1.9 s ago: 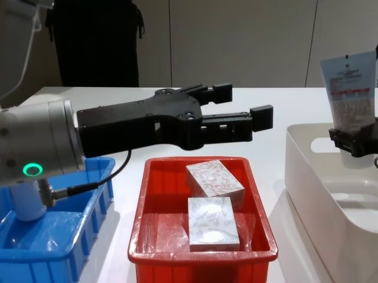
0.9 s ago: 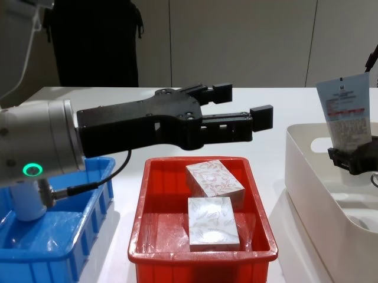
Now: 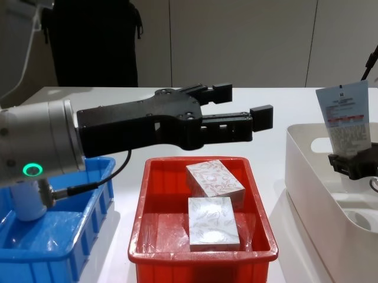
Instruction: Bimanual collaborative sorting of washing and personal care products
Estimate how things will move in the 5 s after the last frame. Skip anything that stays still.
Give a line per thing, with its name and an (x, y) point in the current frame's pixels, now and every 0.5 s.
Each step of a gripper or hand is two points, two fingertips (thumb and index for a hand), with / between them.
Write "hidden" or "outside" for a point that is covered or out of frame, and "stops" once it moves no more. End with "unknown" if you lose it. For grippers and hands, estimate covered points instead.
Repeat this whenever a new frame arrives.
light blue and white tube: (348, 134) (339, 144) (330, 154) (327, 160) stops
left gripper: (270, 117)/(230, 93) (270, 117)/(230, 93) (270, 117)/(230, 93) (270, 117)/(230, 93) (270, 117)/(230, 93) (270, 117)/(230, 93) (270, 117)/(230, 93) (270, 117)/(230, 93) (261, 119)/(221, 94) (225, 126)/(184, 103) (182, 130)/(140, 107)
right gripper: (331, 160)/(351, 152) (328, 162)/(355, 149) (324, 164)/(359, 147) (325, 160)/(363, 142) (329, 150)/(368, 132) (337, 139)/(375, 118) (350, 127)/(377, 105) (362, 122)/(377, 100) (363, 119)/(377, 96) (362, 115)/(377, 93) (364, 119)/(377, 97)

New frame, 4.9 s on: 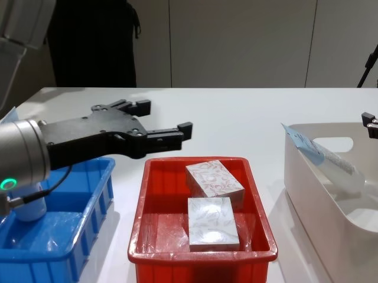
left gripper: (190, 130)/(149, 107) (148, 131)/(105, 108) (116, 128)/(69, 104) (84, 125)/(34, 101) stops
right gripper: (364, 119)/(377, 97) (365, 121)/(377, 98) (365, 121)/(377, 99) (366, 121)/(377, 99) (366, 121)/(377, 99) (364, 121)/(377, 98) (357, 120)/(377, 97) (344, 119)/(377, 96) (329, 119)/(370, 96) (313, 120)/(358, 96) (295, 123)/(339, 99)
hand on the left: outside outside outside outside outside (89, 0)/(88, 9) (85, 15)/(81, 33) (81, 30)/(76, 47) (79, 35)/(73, 50) stops
hand on the right: outside outside outside outside outside (102, 0)/(93, 11) (97, 13)/(90, 34) (97, 27)/(88, 48) (96, 31)/(86, 52) stops

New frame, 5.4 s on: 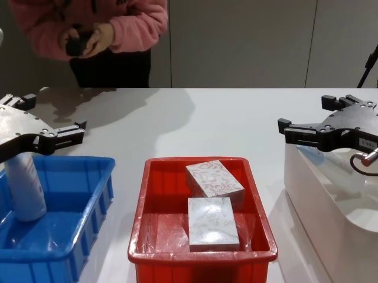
right gripper: (281, 126)/(324, 102) (267, 130)/(310, 108) (254, 134)/(296, 115) (242, 139)/(283, 121) (235, 143)/(276, 127) (229, 147)/(270, 134) (220, 151)/(261, 139) (211, 155)/(252, 143) (206, 163)/(246, 151) (202, 168)/(241, 156) (198, 171)/(237, 159)

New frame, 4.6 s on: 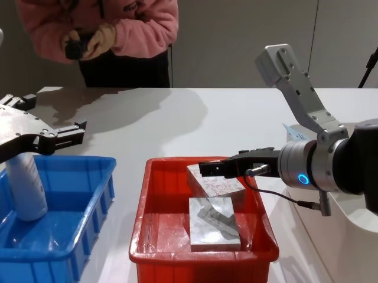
pink floral box: (216, 185) (216, 185) (215, 185) (215, 185) (215, 185) (213, 185) (210, 185) (208, 184) (208, 184) (207, 181) (202, 172)
right gripper: (201, 169)/(240, 157) (197, 172)/(236, 160) (194, 175)/(232, 163) (193, 178)/(231, 167) (192, 182)/(230, 170) (191, 184)/(228, 172) (187, 183)/(224, 172) (185, 183)/(221, 172) (186, 187)/(217, 174) (186, 187)/(214, 174) (182, 176)/(210, 164)
hand on the left: (79, 38)/(71, 52) (79, 38)/(72, 52) (81, 39)/(75, 53) (93, 40)/(87, 55) (105, 41)/(99, 57) (112, 42)/(108, 59) (114, 45)/(110, 61) (116, 47)/(112, 63) (120, 46)/(115, 63) (123, 46)/(118, 62) (123, 45)/(119, 62)
hand on the right: (99, 32)/(85, 55) (99, 32)/(85, 55) (101, 32)/(88, 55) (110, 34)/(102, 56) (120, 36)/(115, 56) (126, 37)/(124, 57) (128, 40)/(126, 59) (131, 41)/(129, 61) (134, 41)/(133, 60) (136, 40)/(136, 59) (136, 39)/(137, 58)

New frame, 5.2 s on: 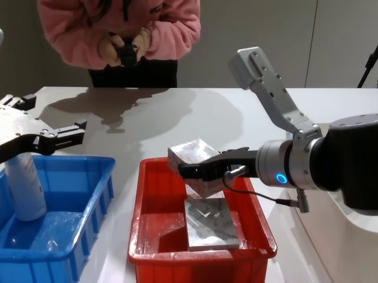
pink floral box: (200, 168) (204, 147) (220, 127) (249, 121) (279, 116) (313, 121) (346, 126) (371, 144) (363, 157) (356, 159) (349, 156)
right gripper: (180, 171)/(208, 160) (184, 151)/(213, 140) (201, 130)/(229, 120) (229, 123)/(257, 112) (259, 118)/(287, 108) (292, 122)/(321, 112) (325, 127)/(355, 116) (349, 144)/(377, 133) (344, 156)/(372, 144) (337, 156)/(365, 145) (331, 152)/(359, 142)
hand on the left: (123, 44)/(119, 61) (123, 43)/(120, 60) (126, 39)/(123, 57) (134, 35)/(133, 52) (143, 31)/(143, 48) (154, 28)/(154, 46) (165, 25)/(165, 43) (177, 25)/(178, 43) (188, 26)/(189, 43) (198, 27)/(198, 43) (203, 28)/(204, 44)
hand on the right: (136, 39)/(137, 58) (138, 38)/(138, 57) (139, 35)/(140, 54) (146, 31)/(146, 51) (153, 27)/(152, 48) (164, 24)/(162, 46) (175, 21)/(172, 44) (186, 21)/(182, 44) (197, 21)/(194, 44) (205, 21)/(202, 44) (209, 22)/(208, 45)

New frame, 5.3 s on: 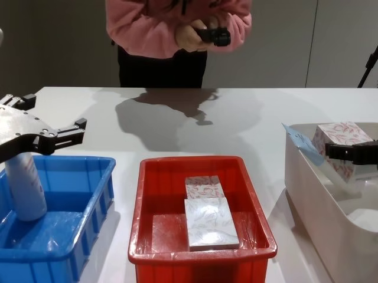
pink floral box: (346, 154) (343, 156) (341, 160) (340, 163) (342, 182) (343, 196) stops
right gripper: (327, 150)/(355, 140) (325, 154)/(353, 144) (322, 158)/(349, 149) (322, 162)/(348, 153) (320, 162)/(355, 156) (318, 161)/(361, 157) (320, 152)/(364, 147) (331, 146)/(373, 139) (340, 141)/(377, 132) (346, 138)/(377, 127) (347, 134)/(377, 123)
hand on the left: (206, 28)/(207, 45) (208, 29)/(209, 45) (207, 28)/(208, 45) (206, 28)/(207, 45) (207, 28)/(208, 45) (207, 29)/(208, 45) (206, 28)/(207, 45) (205, 28)/(205, 45) (203, 28)/(203, 45) (200, 27)/(201, 44) (199, 27)/(200, 44)
hand on the right: (212, 22)/(211, 46) (214, 23)/(213, 47) (213, 22)/(211, 46) (212, 22)/(211, 46) (213, 22)/(211, 46) (213, 23)/(212, 46) (212, 22)/(211, 46) (210, 22)/(209, 46) (208, 22)/(207, 45) (206, 22)/(204, 45) (206, 22)/(203, 44)

